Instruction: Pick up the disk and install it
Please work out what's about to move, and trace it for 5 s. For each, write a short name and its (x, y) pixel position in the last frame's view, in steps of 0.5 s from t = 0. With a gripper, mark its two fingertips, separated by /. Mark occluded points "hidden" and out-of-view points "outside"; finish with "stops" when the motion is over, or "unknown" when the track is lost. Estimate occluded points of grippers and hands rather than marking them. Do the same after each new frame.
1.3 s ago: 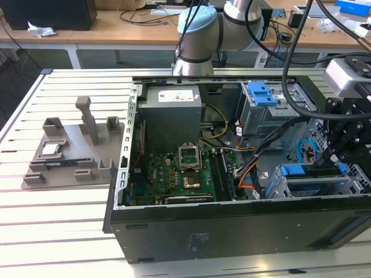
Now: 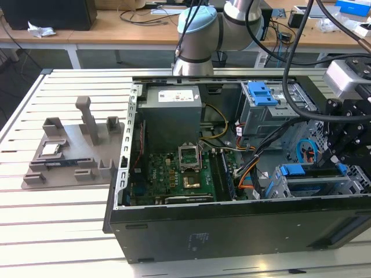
black robot gripper: (314, 169)/(312, 164) (314, 169)/(313, 165) (315, 170)/(313, 166) (314, 170)/(313, 166) (314, 169)/(312, 164) (313, 168)/(311, 163) (312, 167)/(310, 162) (312, 167)/(310, 162) (313, 164)/(311, 158) (318, 156)/(316, 151) (323, 149)/(320, 143)

